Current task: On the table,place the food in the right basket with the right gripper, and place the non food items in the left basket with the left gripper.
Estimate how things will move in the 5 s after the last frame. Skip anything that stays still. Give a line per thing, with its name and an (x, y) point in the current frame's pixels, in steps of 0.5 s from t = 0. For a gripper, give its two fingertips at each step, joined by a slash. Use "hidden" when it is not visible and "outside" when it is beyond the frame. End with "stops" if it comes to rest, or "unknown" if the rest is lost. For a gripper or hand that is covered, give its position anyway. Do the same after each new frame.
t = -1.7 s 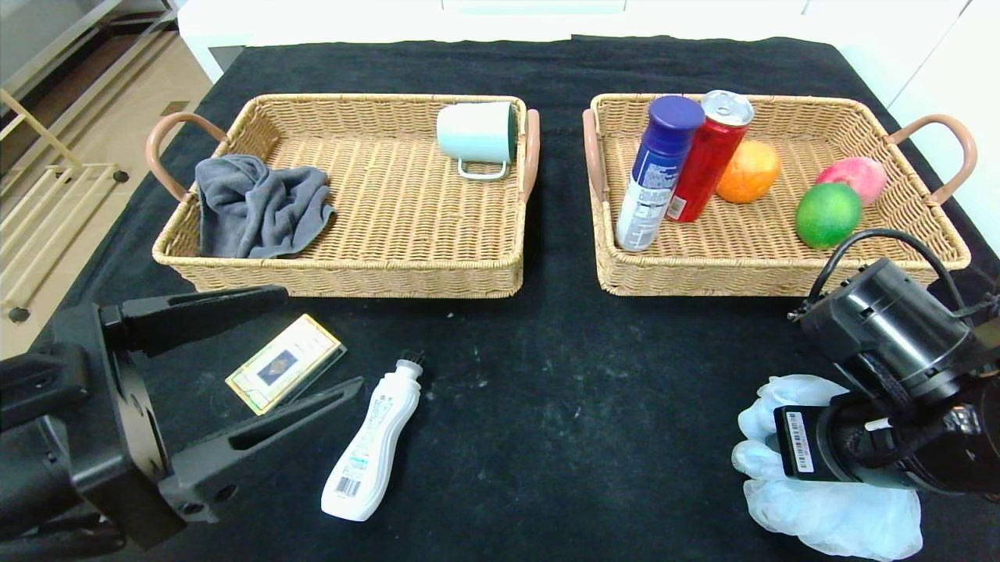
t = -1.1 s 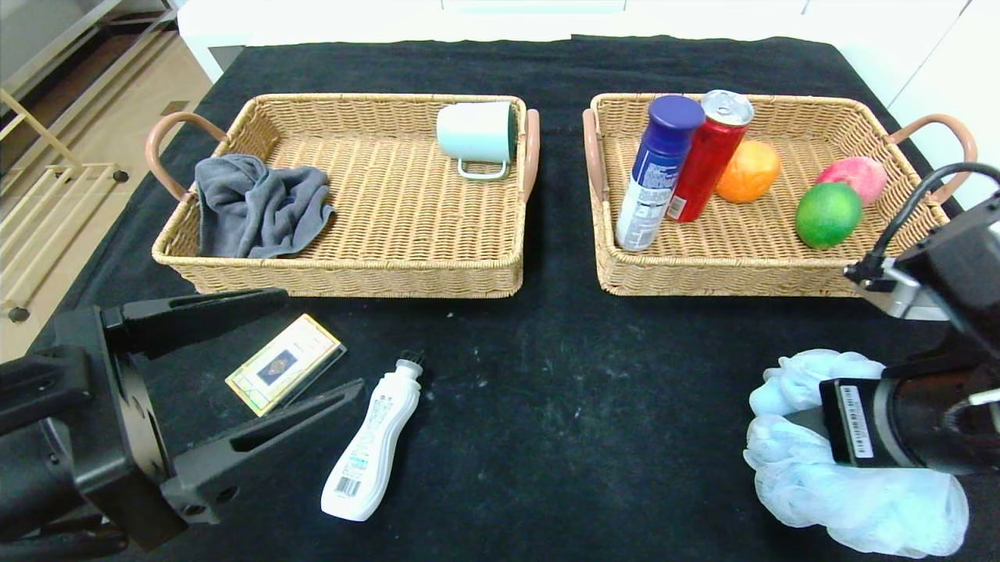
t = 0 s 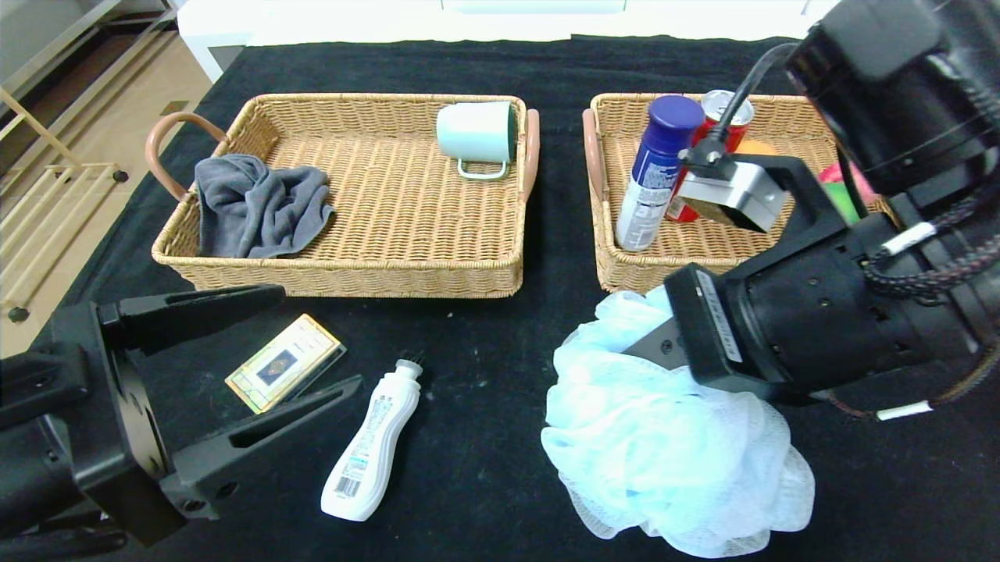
light blue bath pouf: (675, 425) (551, 400) (518, 399) (496, 400) (489, 400) (470, 398) (463, 391) stops
robot's left gripper: (289, 296)/(362, 390) (285, 292)/(359, 386) (283, 291)/(357, 386) (286, 294)/(360, 389) (286, 295)/(360, 390) (290, 299)/(363, 395) (295, 303)/(368, 397) (309, 313)/(381, 404) (291, 309)/(370, 382) (250, 317)/(336, 379) (207, 308)/(298, 350)
robot's right gripper: (606, 399)/(647, 406) (501, 373)/(543, 381) (457, 386)/(497, 392) (460, 371)/(496, 378) (443, 369)/(514, 382) (434, 363)/(524, 377) (457, 357)/(559, 373) (577, 415)/(671, 402) (670, 460)/(723, 407) (712, 450)/(754, 384) (729, 450)/(765, 381)

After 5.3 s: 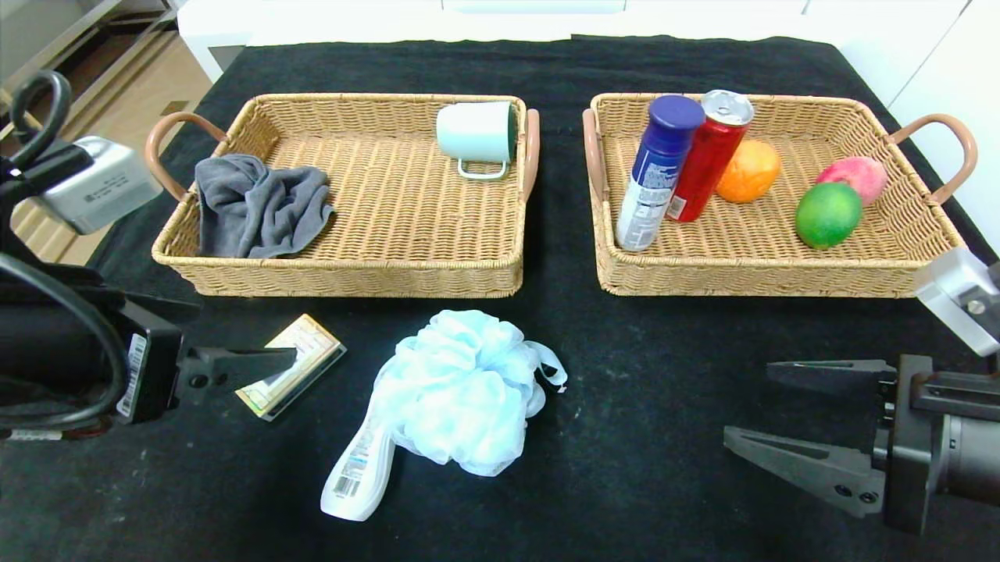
small yellow card box: (286, 365) (286, 365) (286, 365) (286, 365) (286, 365) (287, 366) (290, 368) (291, 365) (267, 336) (253, 250) (276, 176)
robot's left gripper: (202, 315)/(290, 357) (205, 342)/(285, 386) (241, 344)/(314, 384) (255, 343)/(326, 380) (262, 345)/(332, 381) (276, 355)/(319, 377) (277, 358)/(318, 379) (277, 356)/(318, 377) (249, 325)/(297, 342) (223, 249)/(278, 255) (258, 172)/(311, 172)

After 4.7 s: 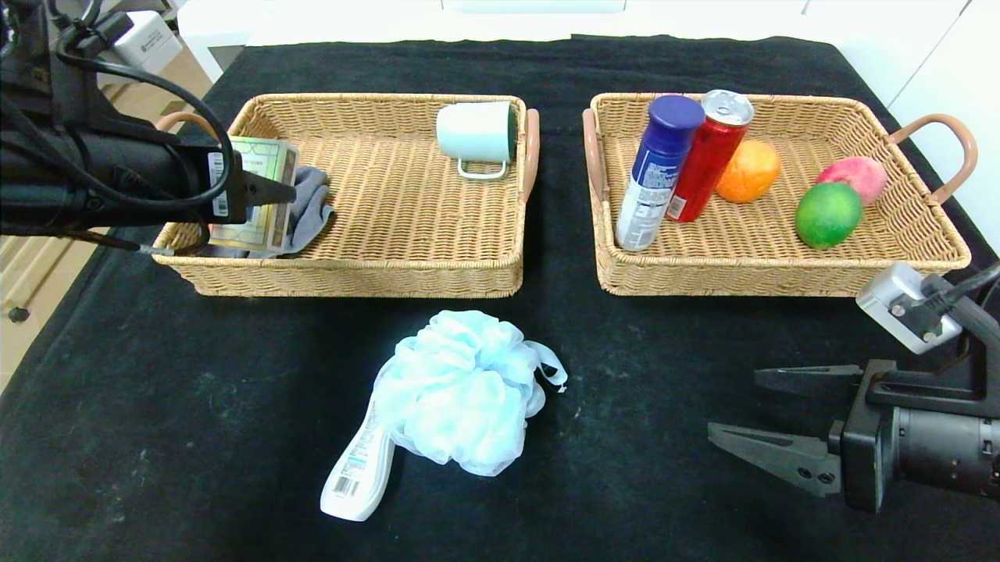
small yellow card box: (253, 195) (296, 159) (323, 161) (362, 181) (380, 182) (387, 180) stops
robot's left gripper: (235, 192)/(291, 193) (279, 153)/(329, 152) (310, 162)/(356, 161) (309, 166)/(365, 165) (308, 170)/(379, 170) (343, 202)/(427, 208) (378, 255)/(471, 275) (400, 313)/(491, 349) (425, 341)/(511, 381) (435, 364)/(517, 406) (450, 375)/(514, 408)

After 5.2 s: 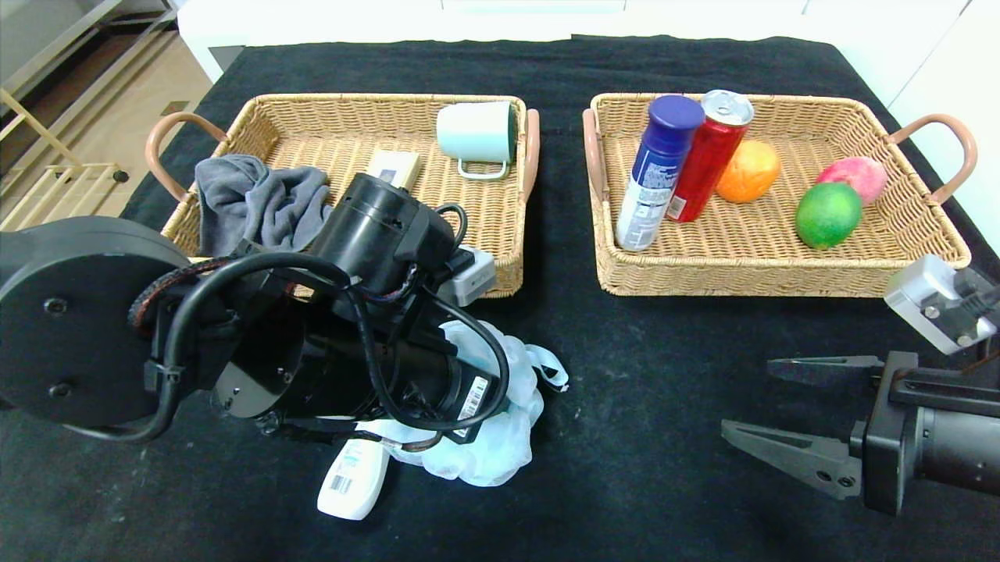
light blue bath pouf: (461, 404) (464, 398) (467, 393) (429, 348) (384, 298) (323, 212) (294, 171) (293, 149) (305, 149) (324, 161) (328, 164)
robot's left gripper: (460, 379)/(506, 403) (470, 380)/(502, 396) (475, 369)/(506, 385) (460, 342)/(492, 355) (401, 277)/(432, 285) (332, 195)/(359, 191) (301, 158)/(326, 152) (297, 142)/(321, 136) (307, 141)/(333, 135) (293, 147)/(344, 136) (291, 144)/(351, 131)

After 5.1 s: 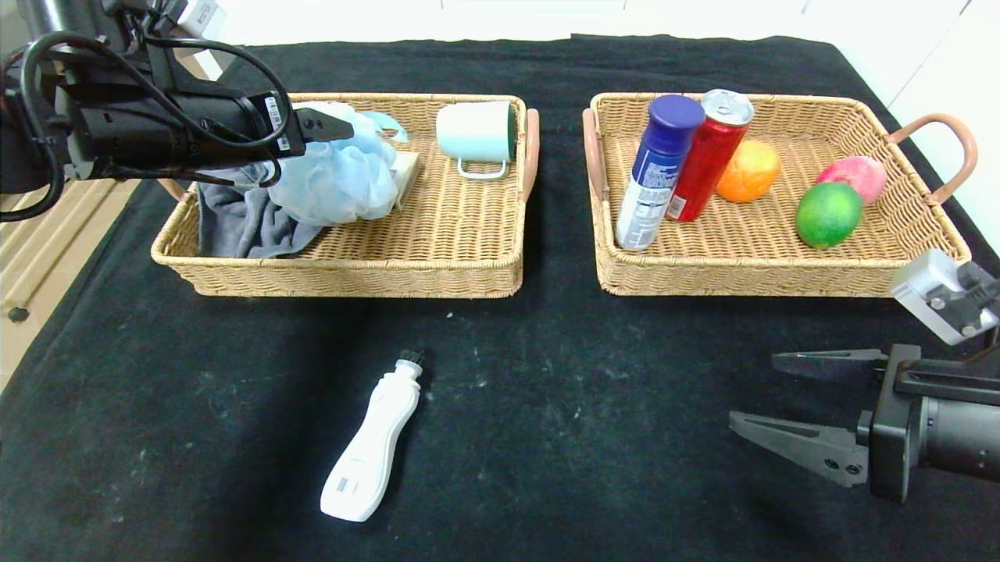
light blue bath pouf: (328, 164) (321, 192) (331, 200) stops
robot's left gripper: (290, 144)/(352, 130) (266, 135)/(336, 120) (249, 181)/(327, 168) (285, 245)/(370, 250) (315, 327)/(403, 354) (329, 376)/(416, 418) (336, 390)/(419, 432) (343, 393)/(424, 436) (358, 402)/(414, 432) (372, 410)/(401, 426) (375, 413)/(404, 429)

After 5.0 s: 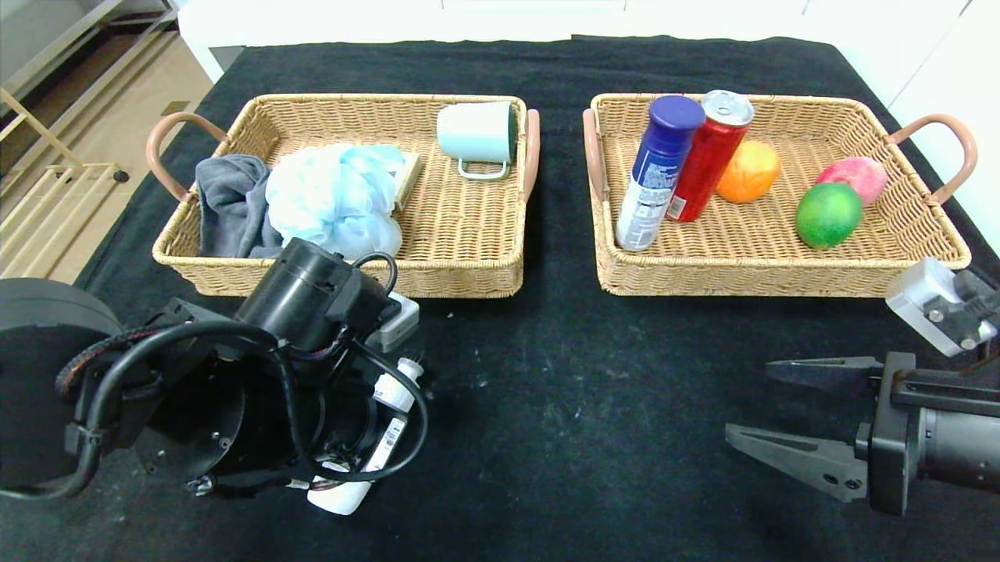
white bottle with black brush tip: (367, 436) (369, 431) (374, 385) (380, 307) (361, 172) (383, 135) (404, 140) (415, 154) (428, 195) (437, 198) (437, 198)
robot's left gripper: (375, 413)/(404, 429) (376, 414)/(406, 430) (376, 375)/(407, 390) (378, 306)/(411, 316) (355, 165)/(389, 167) (380, 136)/(412, 135) (399, 143)/(429, 144) (411, 157)/(440, 158) (398, 157)/(458, 159) (388, 156)/(462, 158) (373, 156)/(457, 160)

